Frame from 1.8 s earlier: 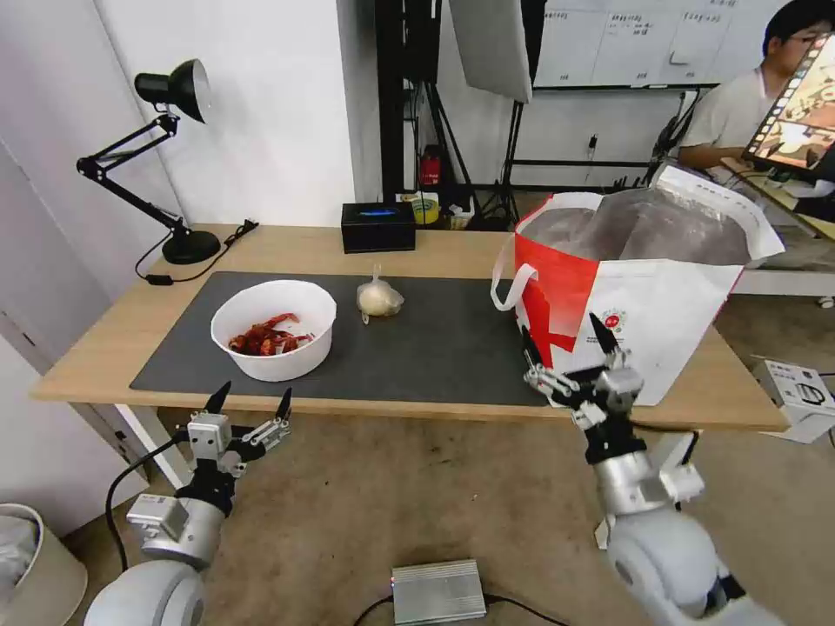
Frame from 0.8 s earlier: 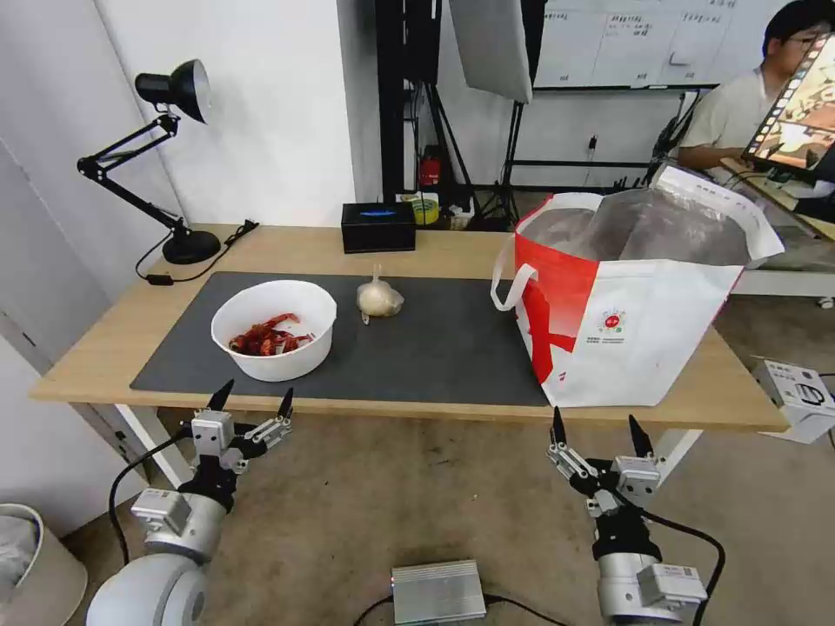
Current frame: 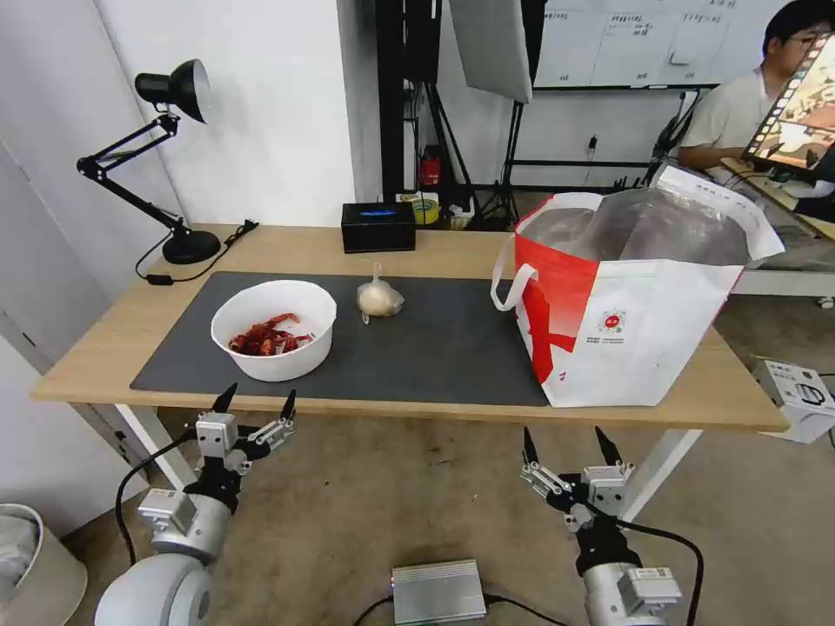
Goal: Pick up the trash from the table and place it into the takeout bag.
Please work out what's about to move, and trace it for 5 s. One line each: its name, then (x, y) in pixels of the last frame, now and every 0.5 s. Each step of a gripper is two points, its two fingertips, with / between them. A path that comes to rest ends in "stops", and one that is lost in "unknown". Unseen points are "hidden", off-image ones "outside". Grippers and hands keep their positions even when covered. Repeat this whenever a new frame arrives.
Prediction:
robot's left gripper: (233, 387)/(295, 392) (231, 388)/(292, 393) (227, 392)/(290, 395) (216, 398)/(280, 401) stops
robot's right gripper: (596, 431)/(527, 432) (587, 426)/(519, 429) (544, 377)/(485, 385) (499, 327)/(447, 339) (459, 293)/(411, 308) (426, 256)/(381, 273) (387, 253)/(344, 270) (392, 266)/(352, 283) (389, 277)/(349, 294) (392, 288)/(359, 303) (381, 297)/(370, 301)

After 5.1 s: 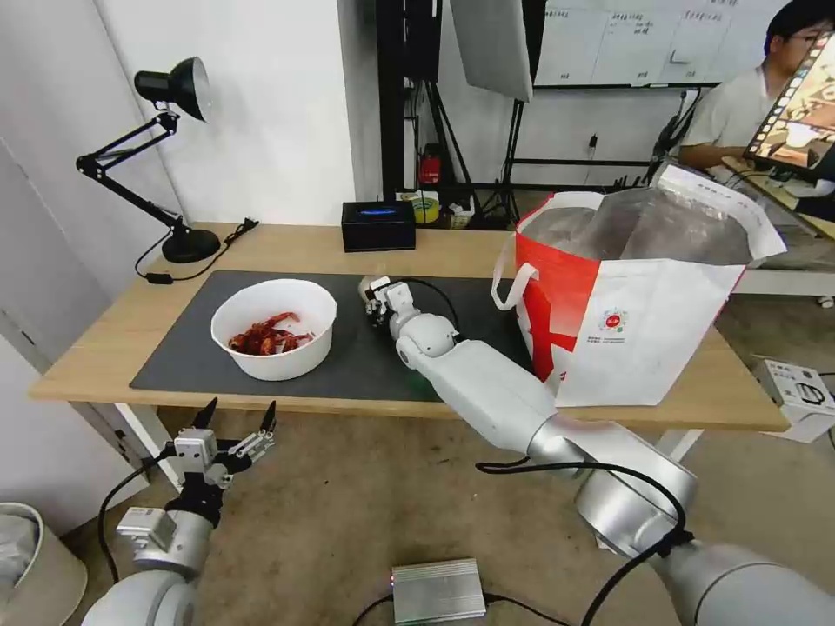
small knotted plastic bag of food scraps: (376, 291) (389, 284) (427, 302) (470, 333) (512, 332) (590, 284) (686, 191) (694, 161) (668, 191) (659, 213) hidden
robot's left gripper: (215, 403)/(276, 404) (210, 402)/(271, 404) (214, 402)/(276, 405) (223, 400)/(285, 403) (215, 401)/(278, 404) (225, 406)/(287, 409) (235, 409)/(297, 413) (242, 407)/(303, 411) stops
robot's right gripper: (378, 297)/(370, 300) (388, 287)/(385, 288) (417, 304)/(414, 306) (469, 334)/(466, 336) (480, 361)/(476, 364) (581, 286)/(576, 287) (687, 179)/(682, 180) (672, 165)/(667, 165) (658, 192)/(654, 192) (663, 219)/(631, 214) (683, 217)/(622, 206)

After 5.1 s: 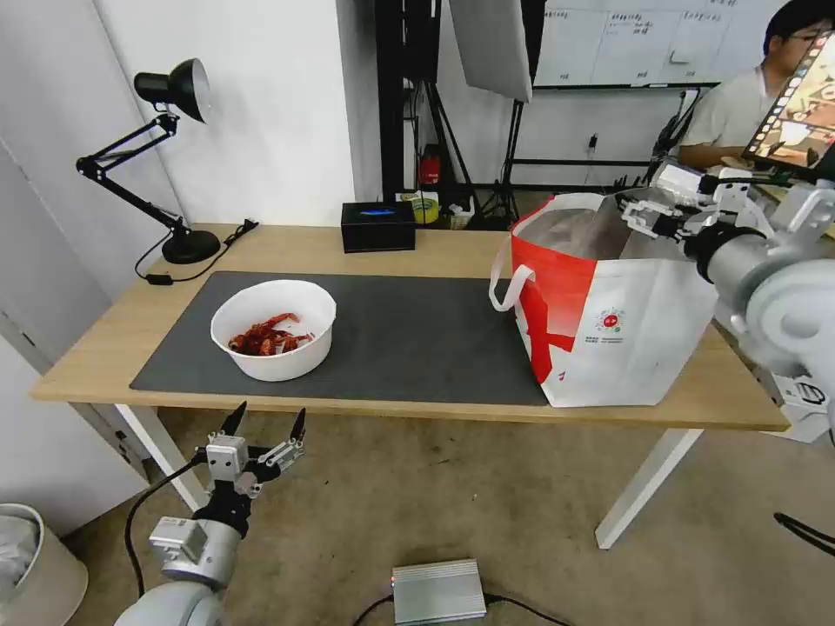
robot's left gripper: (243, 406)/(305, 411) (239, 405)/(301, 410) (235, 402)/(297, 407) (233, 399)/(293, 404) (229, 397)/(290, 403) (233, 395)/(293, 401) (228, 392)/(290, 396) (226, 389)/(287, 393) (217, 352)/(280, 357) (190, 290)/(251, 290) (212, 290)/(264, 286)
robot's right gripper: (680, 209)/(619, 199) (636, 169)/(574, 176) (604, 234)/(539, 252) (599, 323)/(534, 335) (596, 393)/(532, 396) (601, 415)/(533, 418) (584, 419)/(518, 428) stops

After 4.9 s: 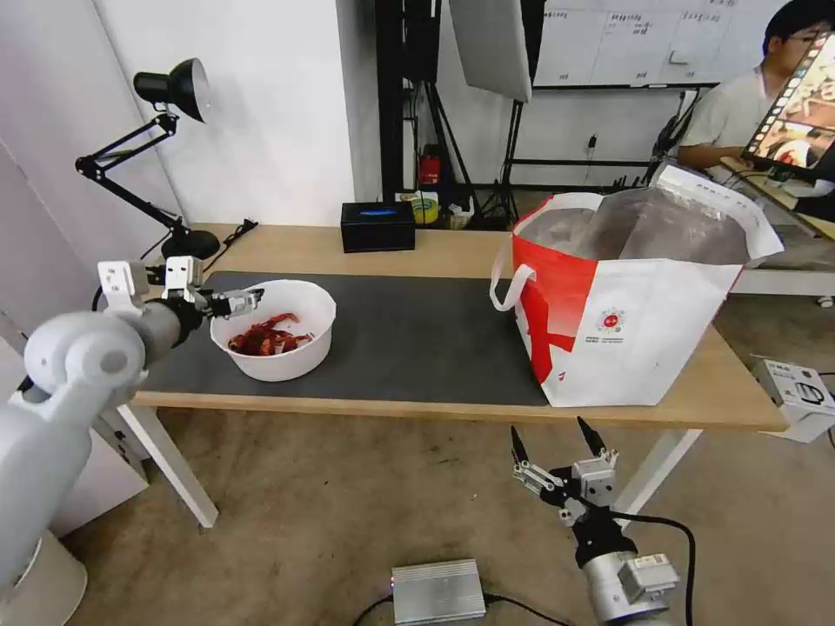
white bowl with crayfish shells: (274, 329) (274, 329) (274, 329) (274, 329) (274, 329) (284, 331) (304, 342) (339, 342) (417, 349) (469, 352) (530, 346)
robot's left gripper: (209, 291)/(263, 289) (205, 298)/(255, 296) (197, 313)/(245, 312) (204, 324)/(251, 321) (222, 324)/(250, 323) (241, 330)/(243, 330) (257, 319)/(258, 320) (291, 315)/(291, 315) (365, 310)/(365, 310) (408, 306)/(408, 306) (462, 297)/(462, 297)

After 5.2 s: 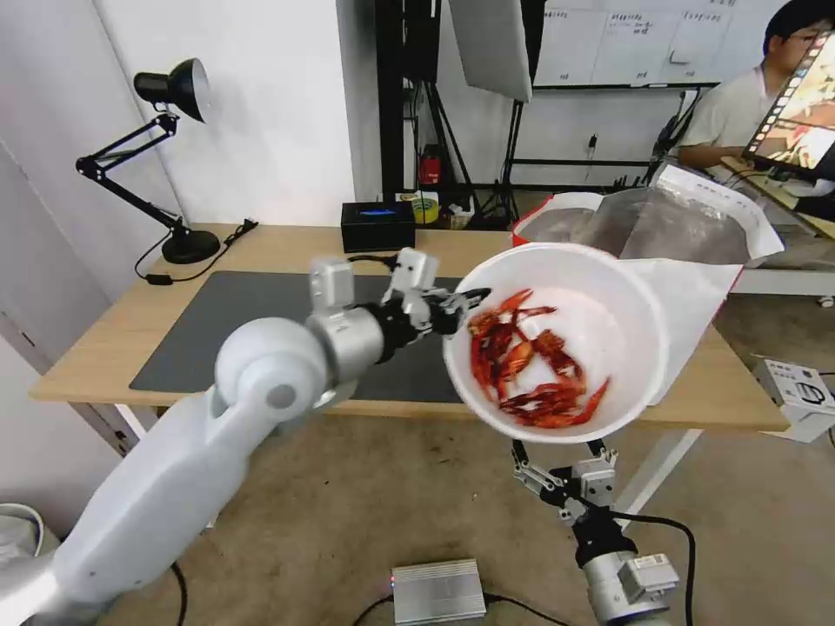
white bowl with crayfish shells: (556, 343) (633, 323) (693, 302) (735, 263) (739, 219) (710, 187) (669, 180) (646, 194) (635, 215) (619, 250) hidden
robot's left gripper: (486, 291)/(486, 291) (545, 274)/(545, 274) (601, 251)/(602, 251) (641, 228)/(641, 229) (653, 193)/(654, 193) (611, 174)/(611, 174) (578, 171)/(578, 171) (561, 178)/(561, 178) (553, 210)/(553, 210) (545, 217)/(566, 212) (532, 222)/(589, 209)

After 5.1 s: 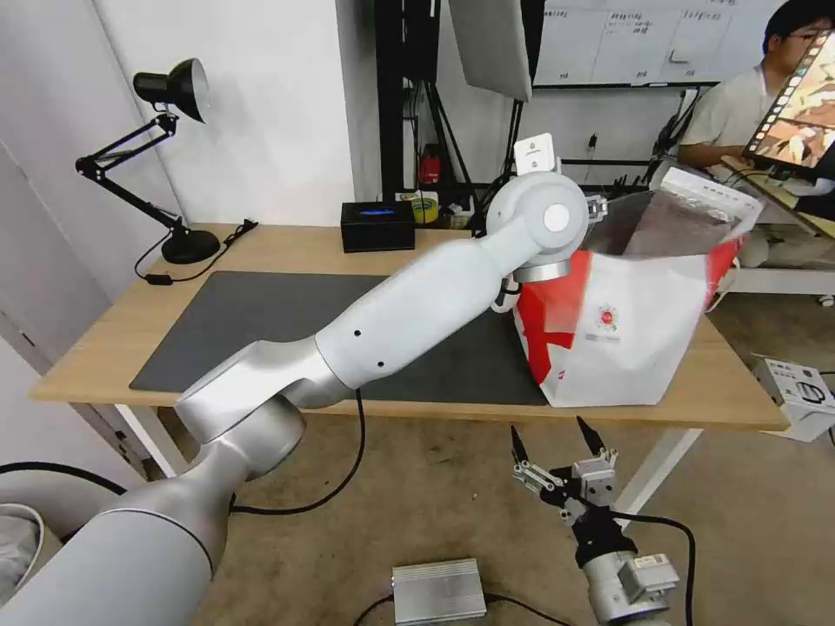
robot's left gripper: (530, 222)/(593, 209) (539, 218)/(606, 204) (537, 191)/(604, 194) (464, 196)/(520, 218) (417, 196)/(474, 211) (318, 248)/(373, 265) (252, 316)/(314, 324) (240, 356)/(304, 365) (237, 384)/(303, 392) (233, 399)/(298, 402) (239, 402)/(303, 406)

